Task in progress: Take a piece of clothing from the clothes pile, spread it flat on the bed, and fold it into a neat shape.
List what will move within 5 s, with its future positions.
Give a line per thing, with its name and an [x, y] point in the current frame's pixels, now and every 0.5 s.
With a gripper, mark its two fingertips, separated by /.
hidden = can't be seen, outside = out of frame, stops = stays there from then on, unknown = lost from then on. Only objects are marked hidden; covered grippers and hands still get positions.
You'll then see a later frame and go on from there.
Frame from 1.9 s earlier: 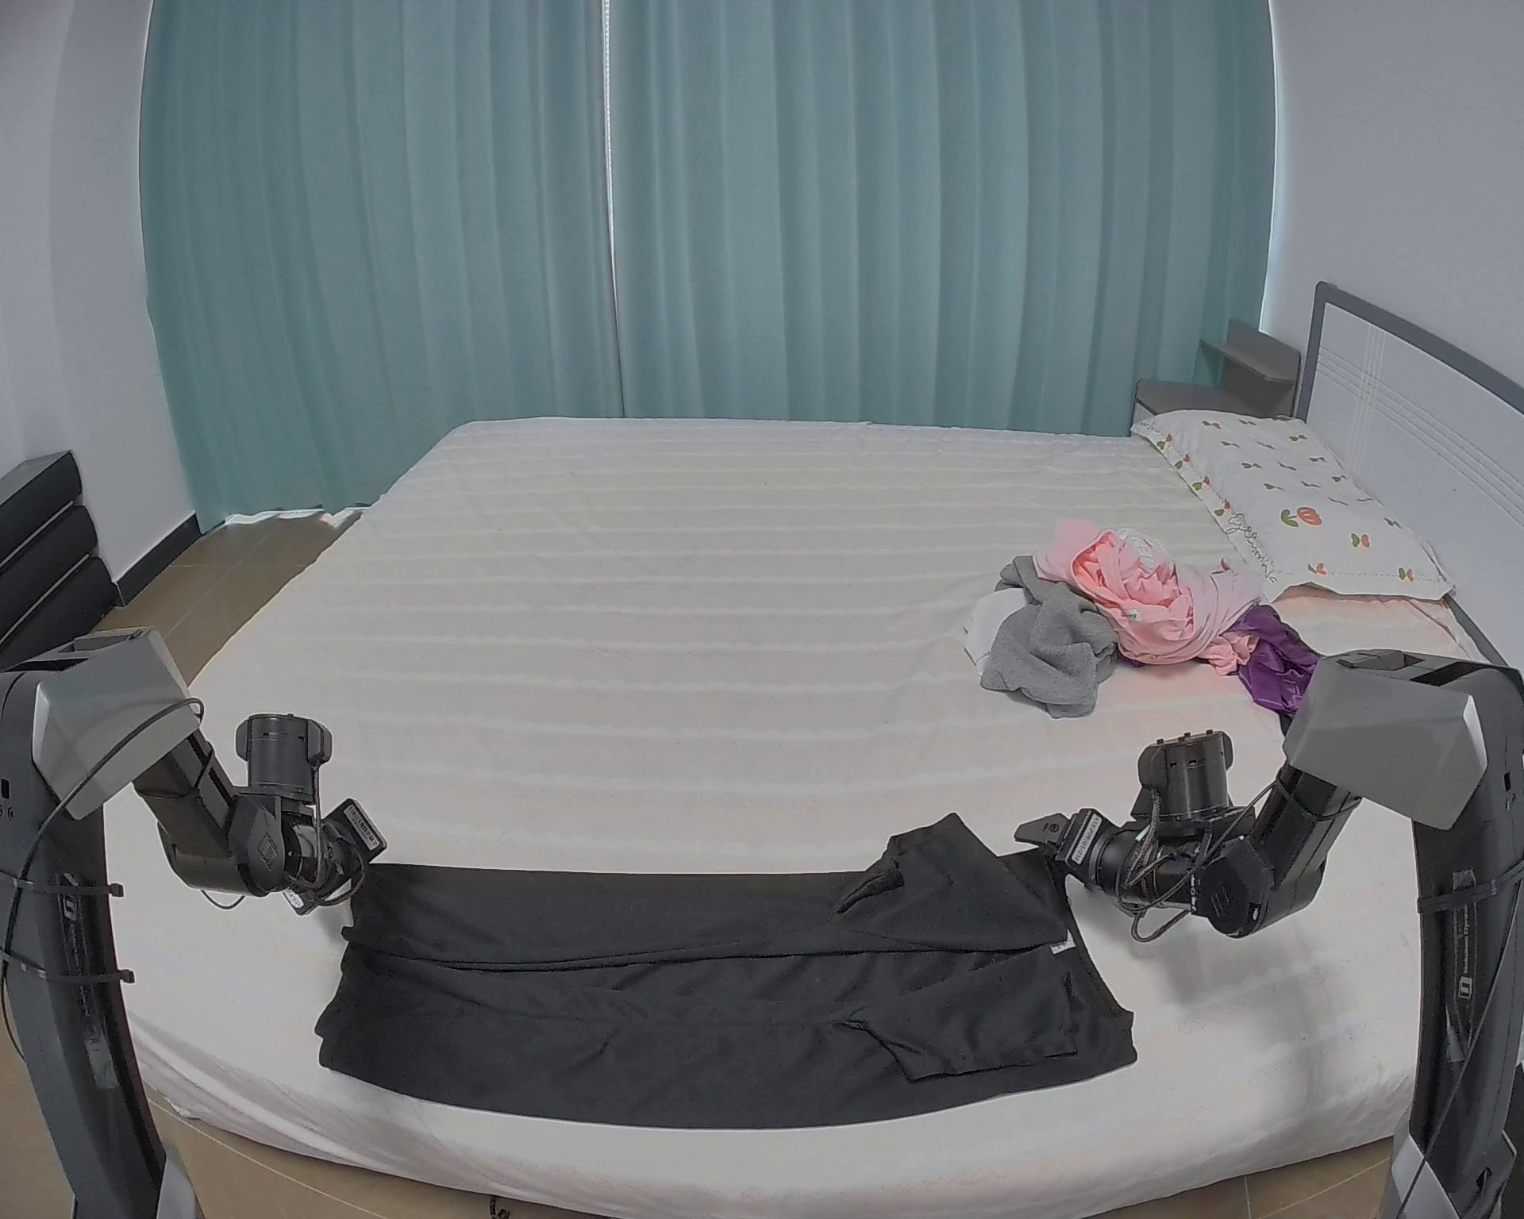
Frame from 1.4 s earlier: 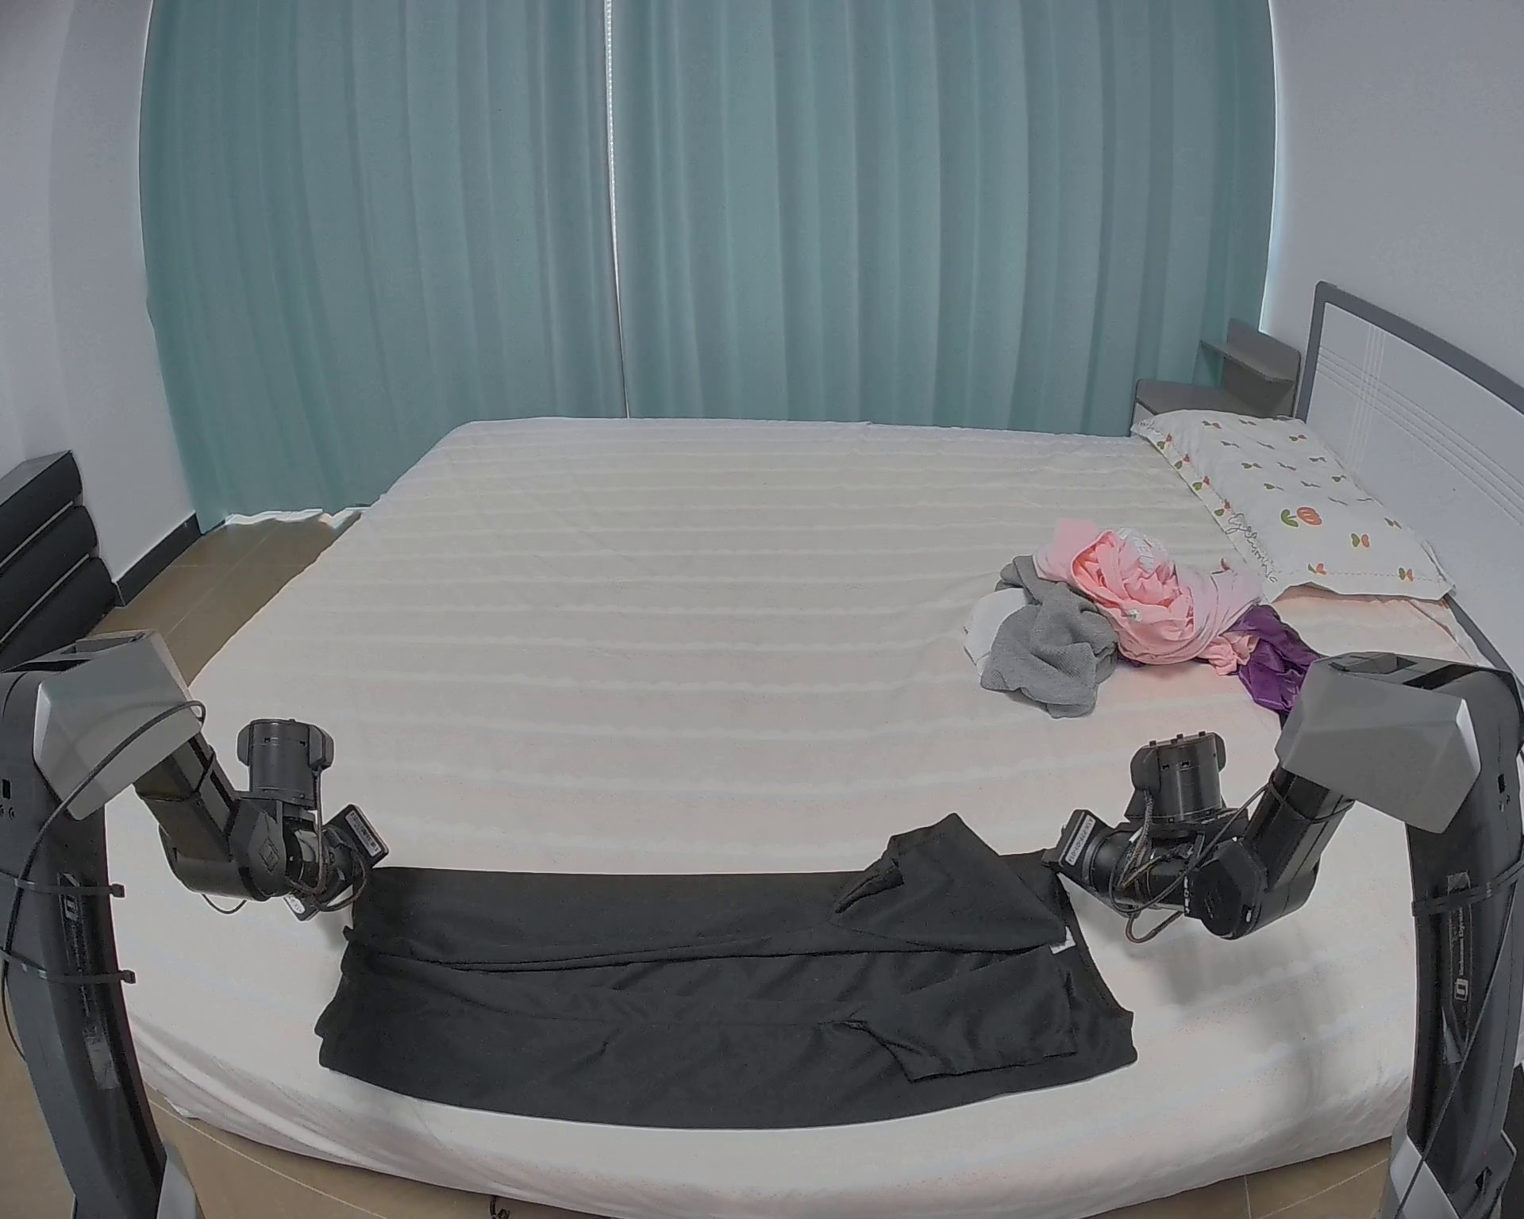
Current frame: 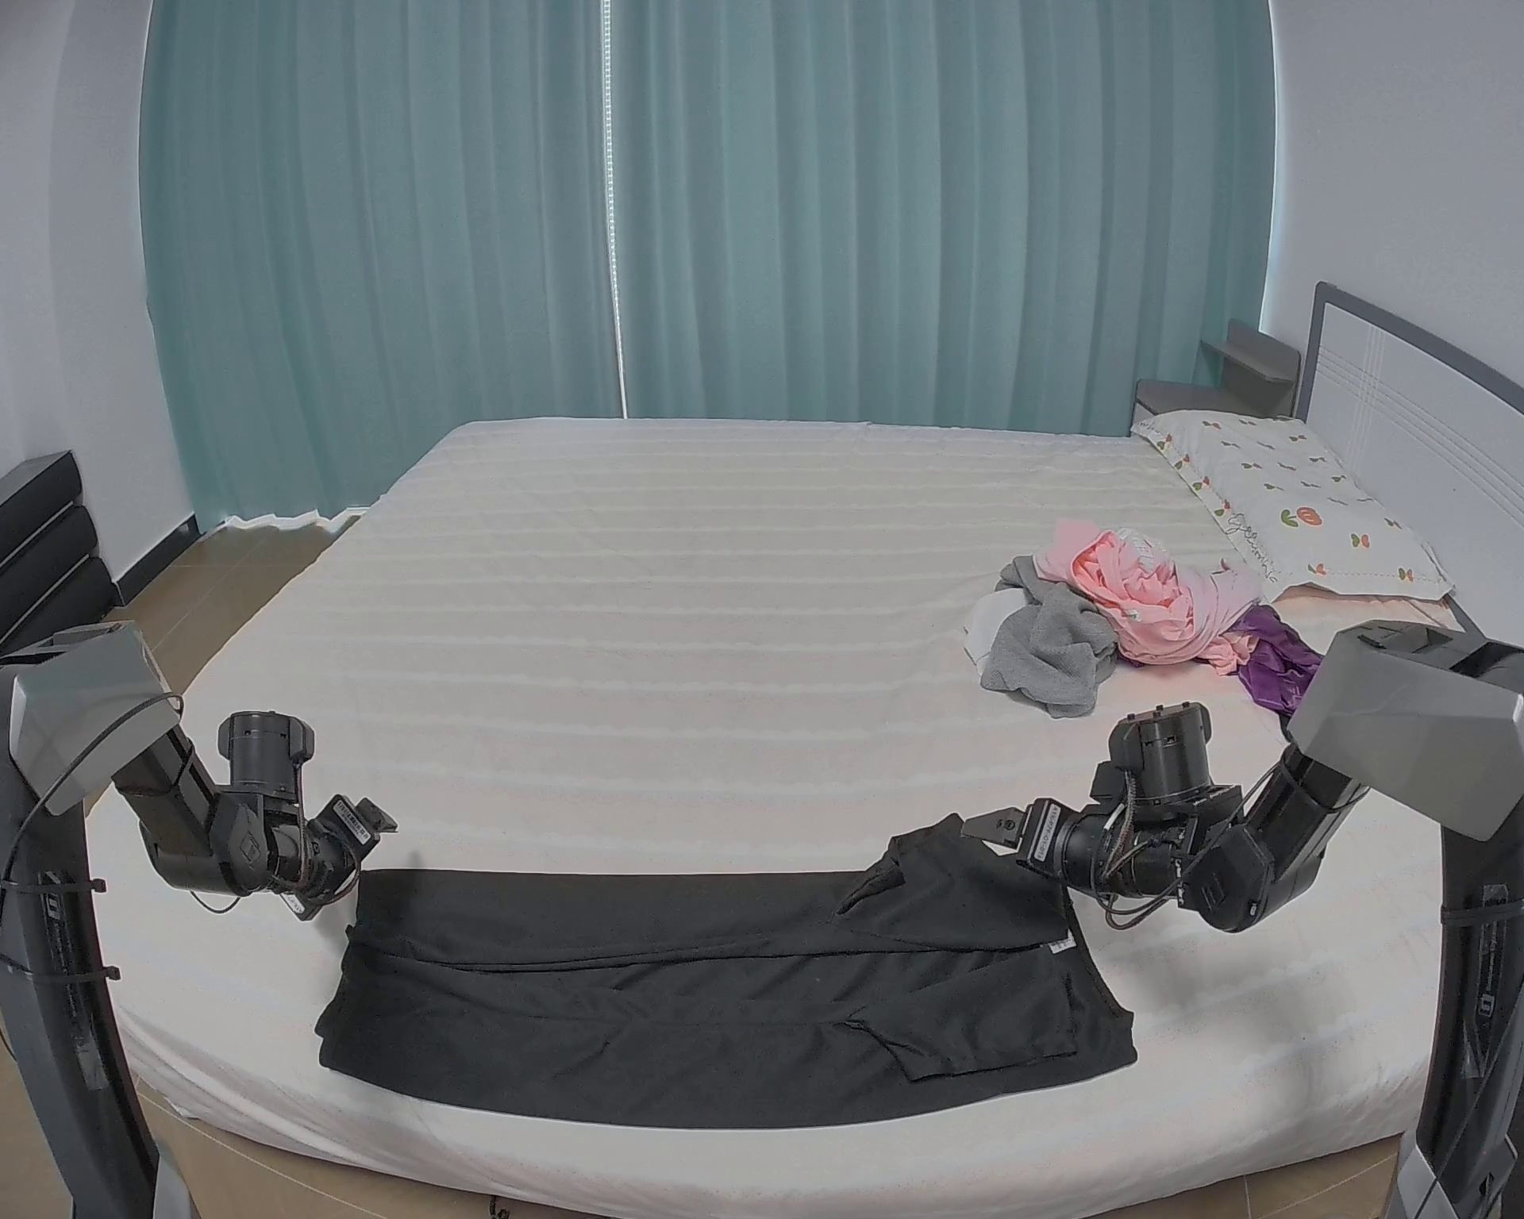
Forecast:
robot's right gripper: [972, 828]/[1048, 864] [963, 861]/[1035, 888] [1011, 887]/[1015, 888] [1038, 905]/[1042, 906] [1012, 897]/[1067, 913] [887, 853]/[979, 884] [846, 894]/[945, 920] [821, 893]/[923, 918] [792, 823]/[887, 862] [852, 801]/[943, 849] [962, 864]/[1046, 900]

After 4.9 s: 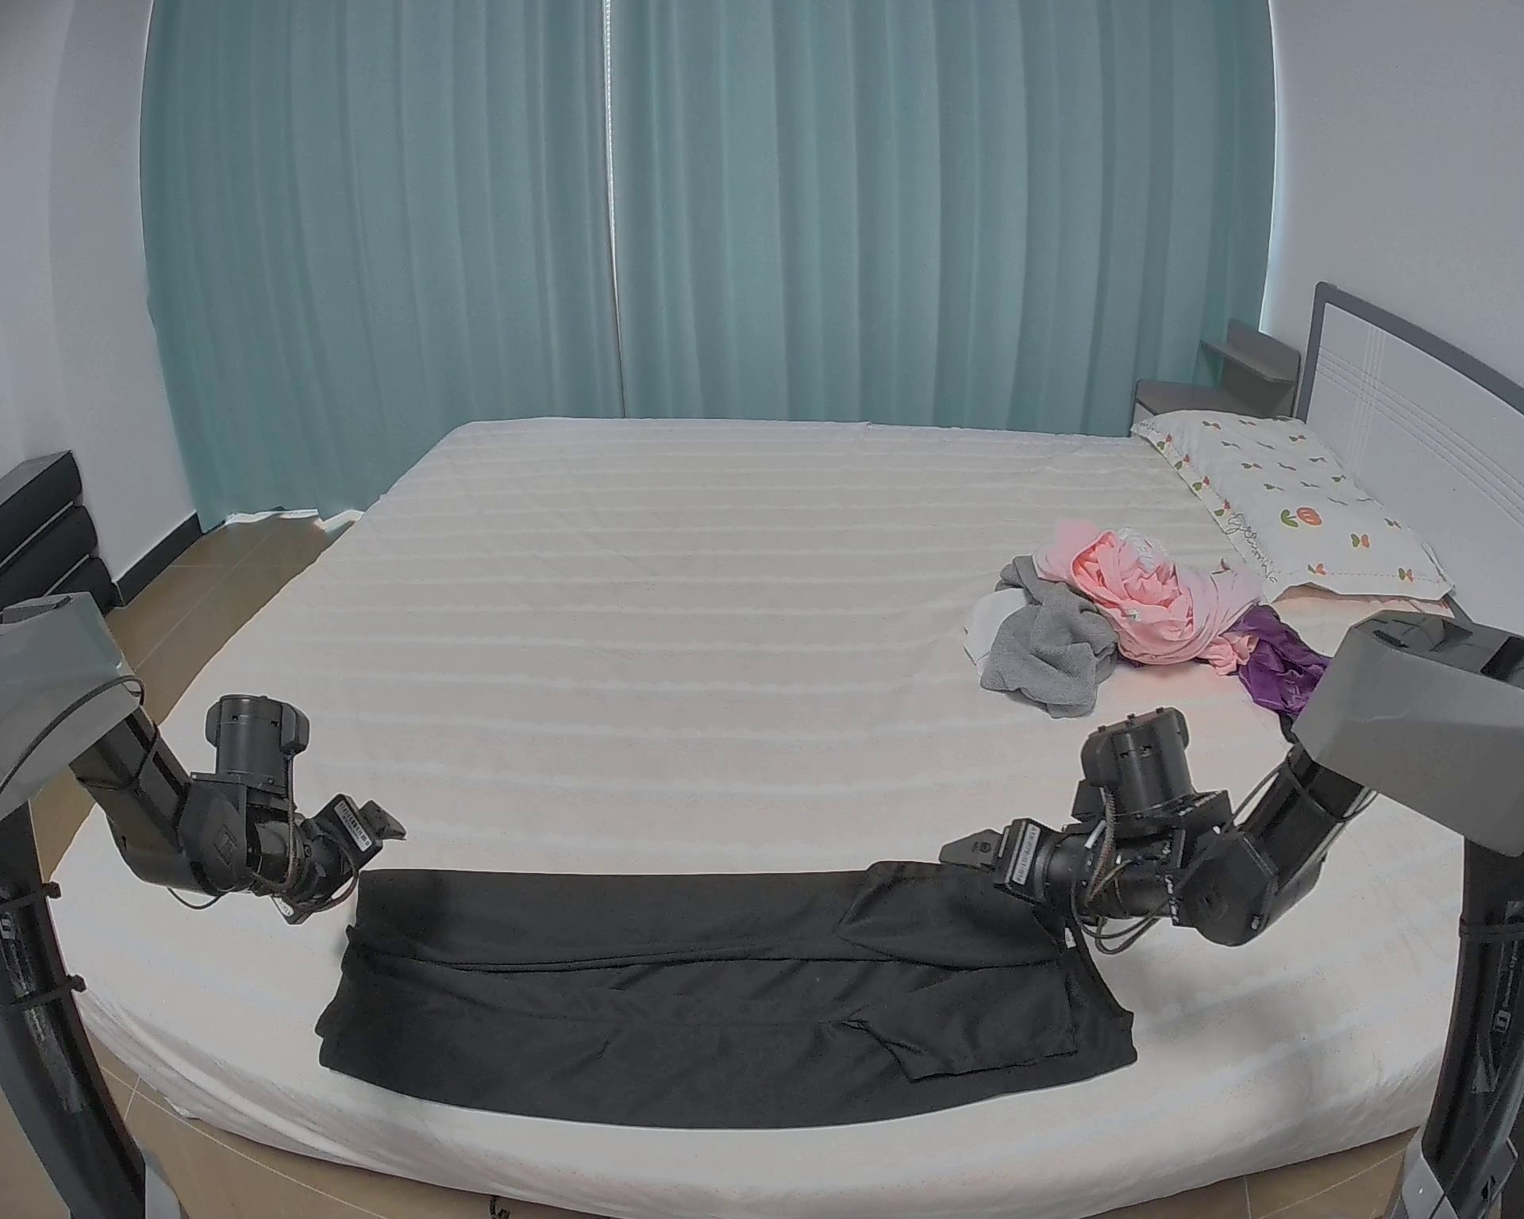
robot's left gripper: [330, 893]/[400, 831] [345, 886]/[419, 826] [357, 885]/[431, 836] [373, 854]/[380, 849] [360, 835]/[363, 832] [363, 839]/[366, 835] [363, 845]/[367, 842] [364, 847]/[367, 843] [363, 850]/[368, 845] [329, 880]/[394, 821] [328, 878]/[396, 817]
robot's right gripper: [947, 855]/[1032, 892] [977, 873]/[1055, 918] [987, 872]/[1060, 921] [993, 884]/[1065, 933] [1000, 881]/[1070, 932] [1007, 842]/[1073, 898] [1011, 824]/[1079, 874] [1043, 849]/[1050, 854] [1055, 848]/[1062, 853] [1034, 822]/[1097, 881] [1041, 828]/[1101, 889]

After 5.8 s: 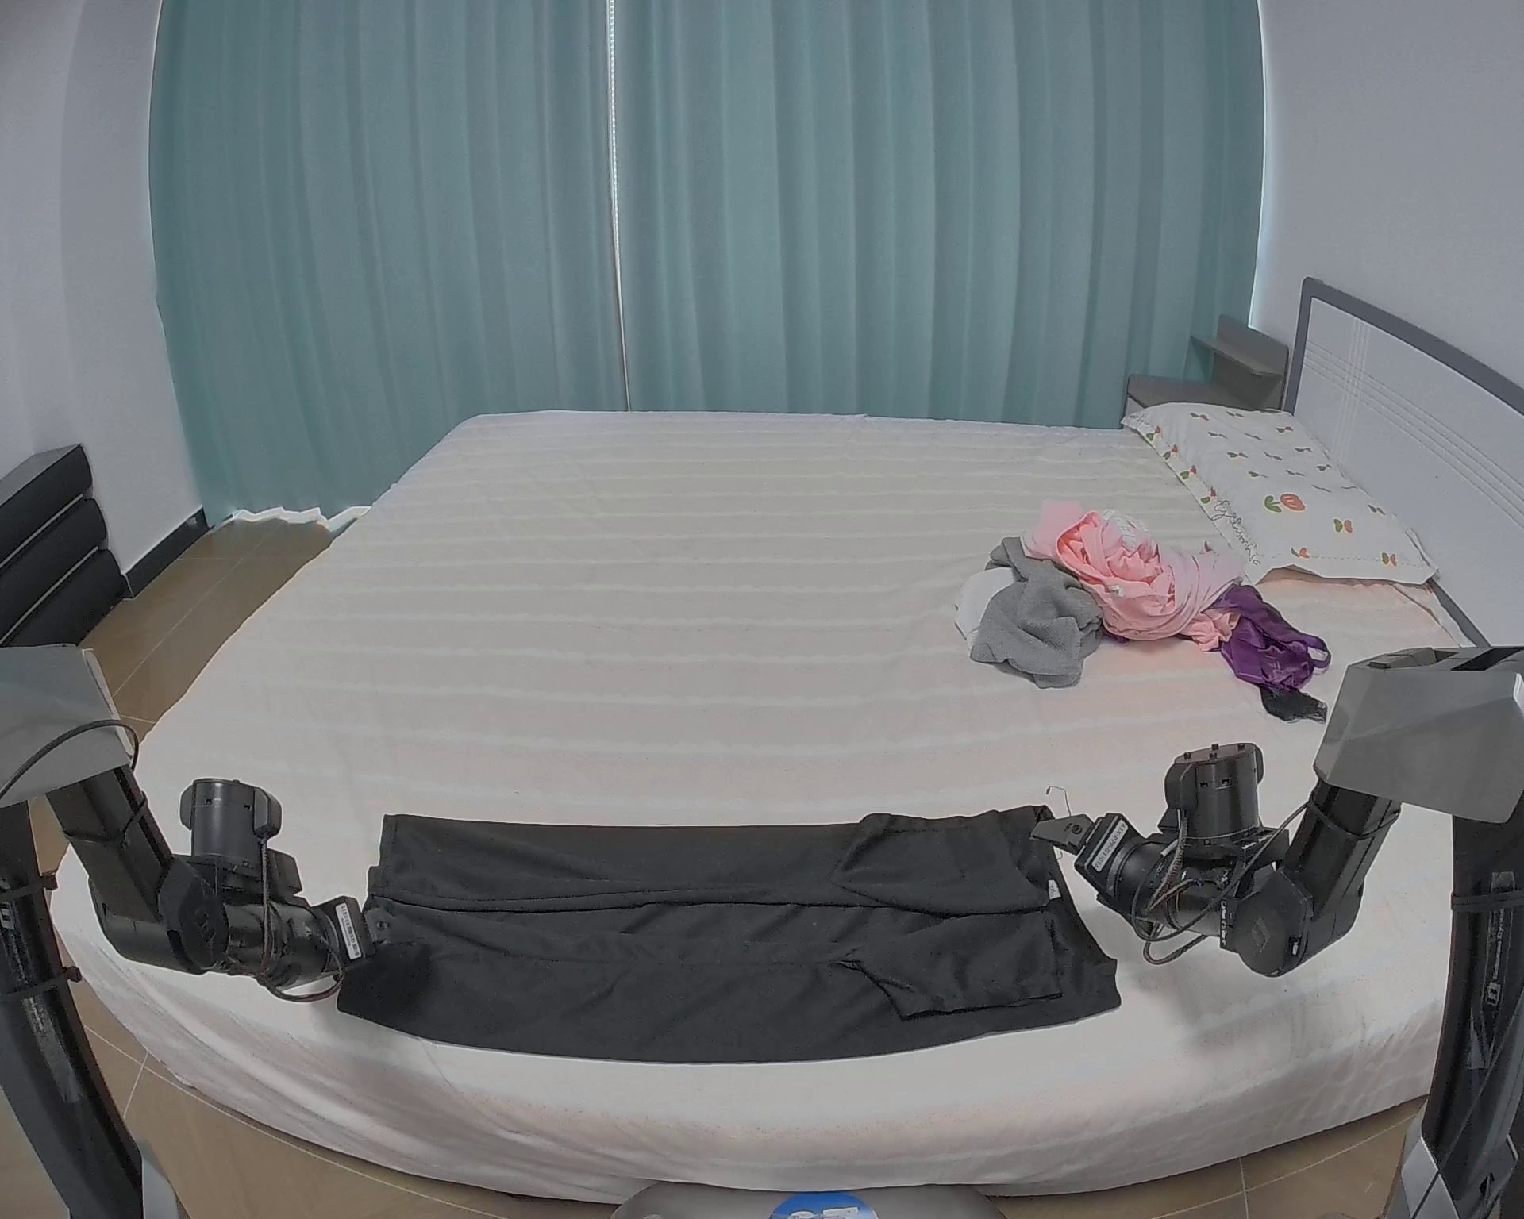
robot's left gripper: [327, 959]/[409, 931] [329, 974]/[391, 953] [345, 988]/[350, 987] [329, 971]/[353, 965] [320, 925]/[394, 880] [348, 913]/[425, 873] [361, 923]/[440, 884] [396, 898]/[404, 895] [383, 892]/[389, 889] [383, 888]/[388, 885] [389, 867]/[394, 863]

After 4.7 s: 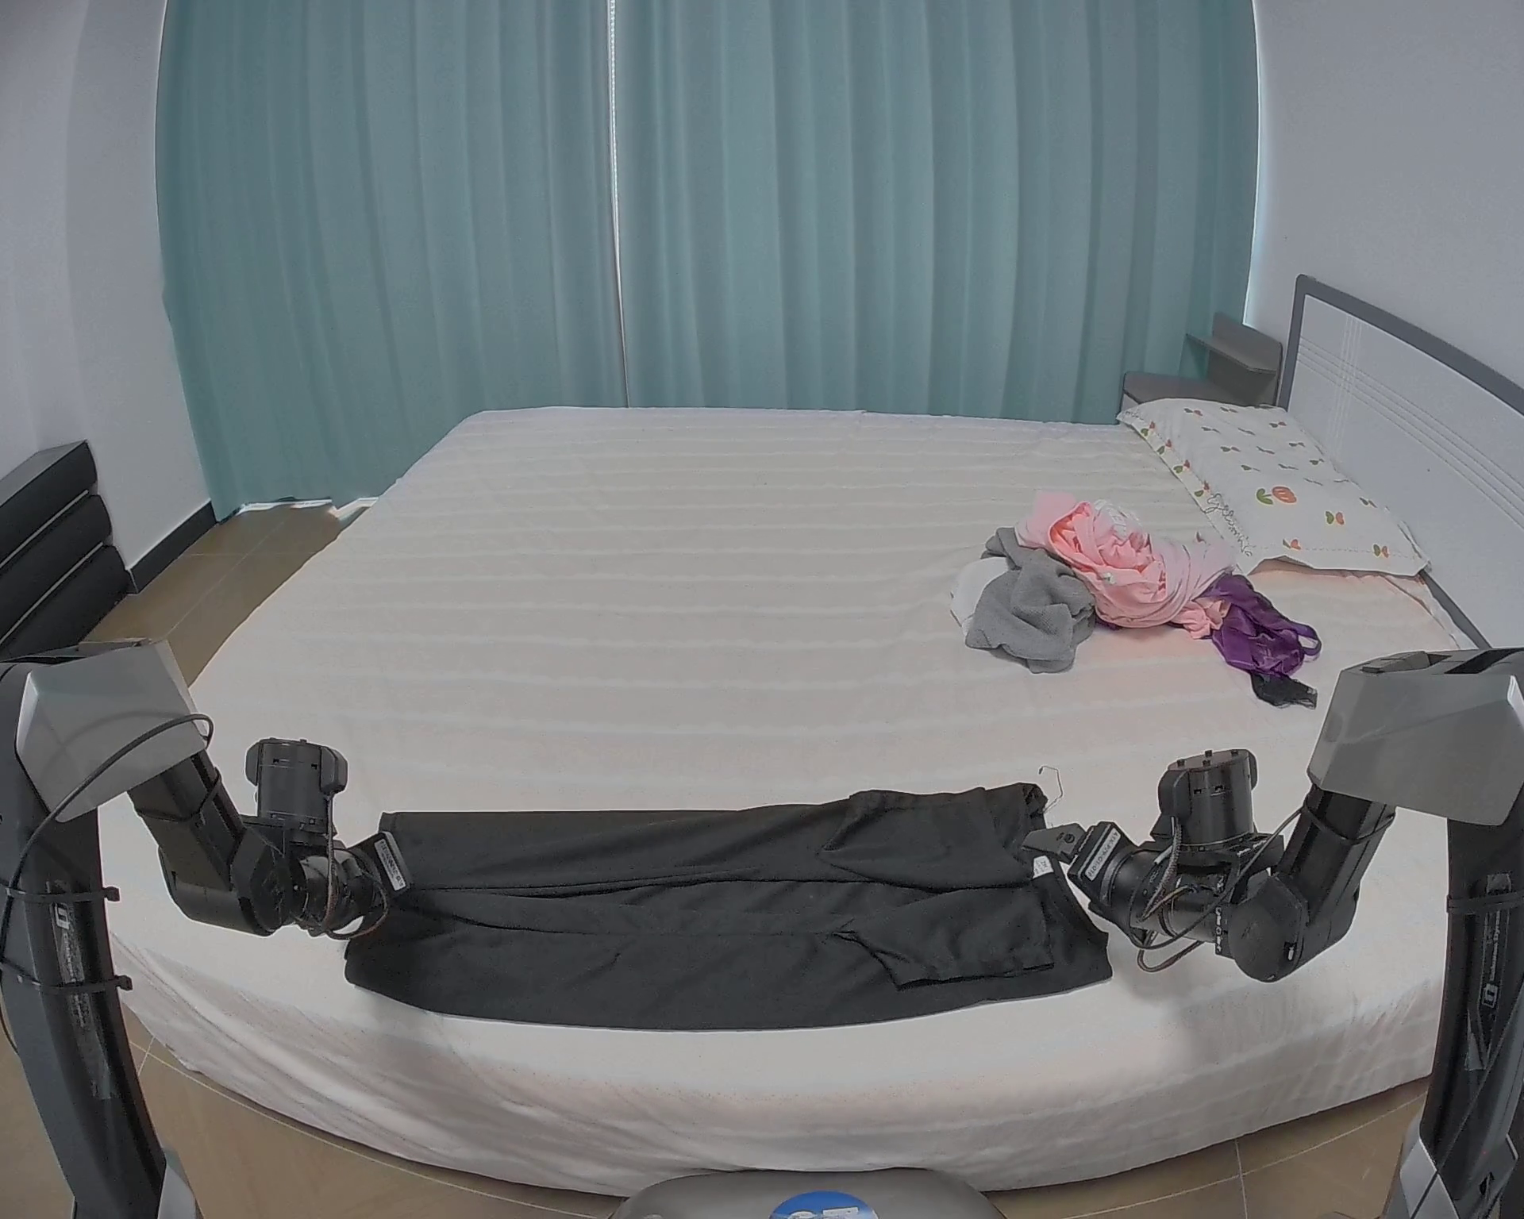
black shirt: [736, 909] [738, 902] [693, 902] [642, 901] [586, 901] [546, 907] [542, 912] [543, 909] [539, 909] [580, 912] [674, 916]
robot's left gripper: [383, 883]/[388, 880] [393, 860]/[399, 857] [413, 841]/[418, 837] [456, 817]/[462, 813] [546, 797]/[554, 794] [614, 825]/[623, 822] [566, 867]/[671, 819] [482, 922]/[569, 851] [446, 929]/[521, 847] stops

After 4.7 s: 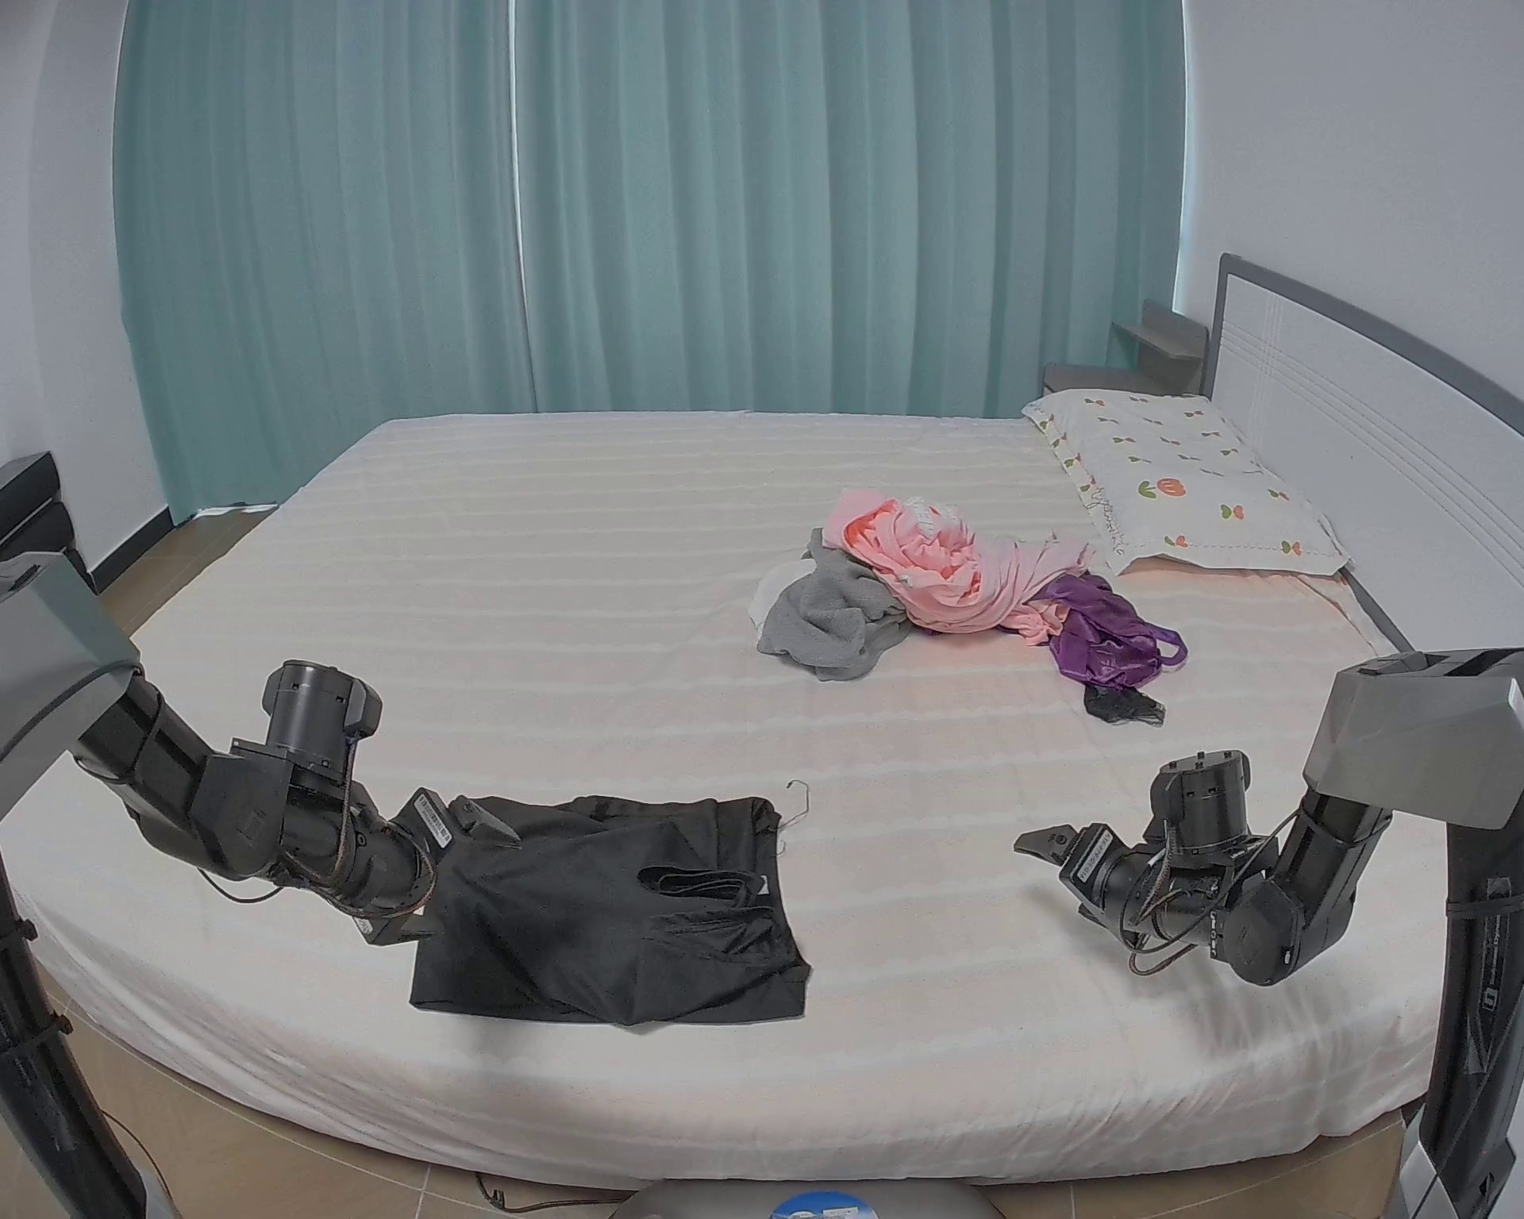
black shirt: [610, 914] [717, 917] [771, 923] [814, 929] stops
robot's left gripper: [441, 922]/[513, 840] [448, 918]/[519, 838] [453, 927]/[524, 848] [456, 939]/[530, 862] [458, 946]/[532, 870] [458, 948]/[533, 873] [447, 934]/[526, 862] [500, 876]/[580, 801] [572, 842]/[653, 774] [615, 849]/[696, 788] [641, 825]/[672, 801]
robot's right gripper: [1021, 845]/[1083, 907] [1012, 848]/[1075, 910] [964, 848]/[1034, 906] [855, 836]/[941, 891] [776, 845]/[871, 893] [780, 842]/[874, 886] [895, 747]/[978, 796] [894, 766]/[974, 817] [908, 766]/[989, 815] [934, 761]/[1015, 807] [941, 772]/[1021, 817]

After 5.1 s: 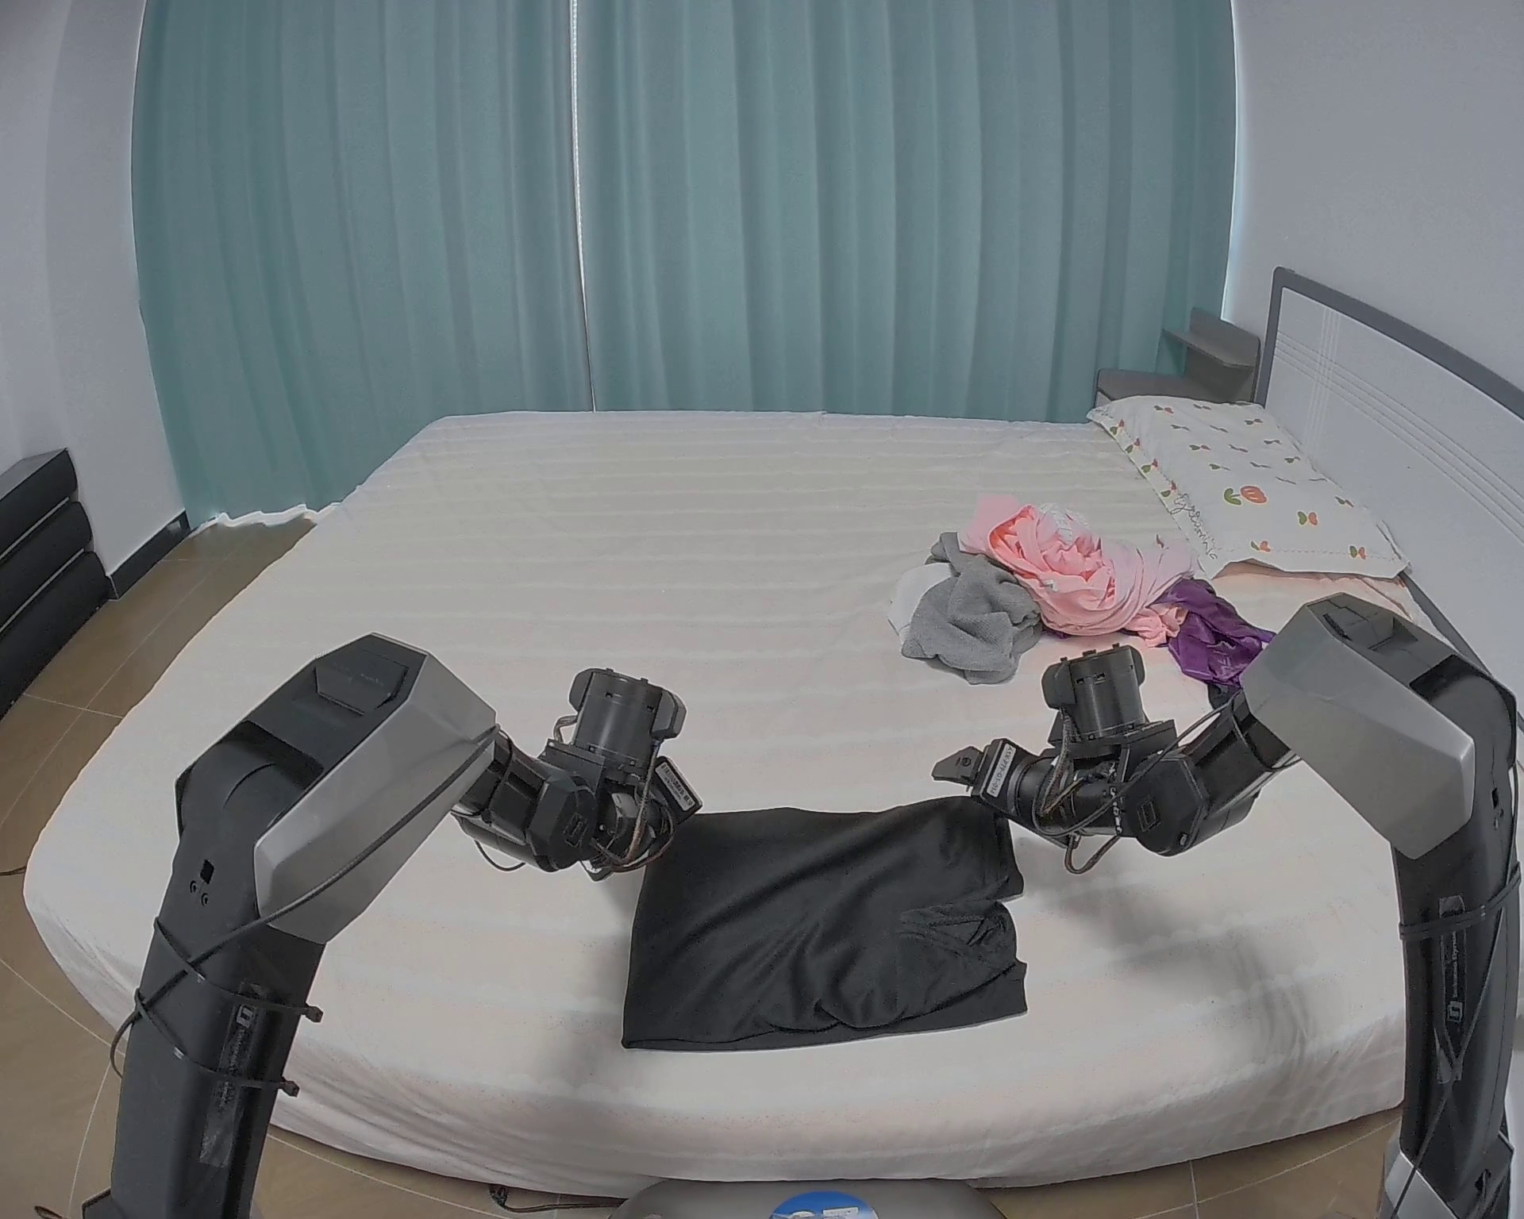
robot's left gripper: [652, 819]/[661, 812] [641, 814]/[645, 811] [625, 810]/[630, 806] [613, 810]/[618, 806] [600, 820]/[604, 816] [561, 849]/[565, 845] [561, 844]/[565, 838] [559, 846]/[562, 841] [561, 849]/[565, 844] stops
robot's right gripper: [940, 773]/[1020, 818] [938, 774]/[1016, 816] [971, 791]/[976, 794] [974, 784]/[979, 787] [946, 752]/[1023, 801] [907, 885]/[1003, 913] [881, 902]/[982, 922] [805, 847]/[907, 881] [799, 897]/[901, 924] [891, 947]/[999, 962] [939, 952]/[1047, 967]

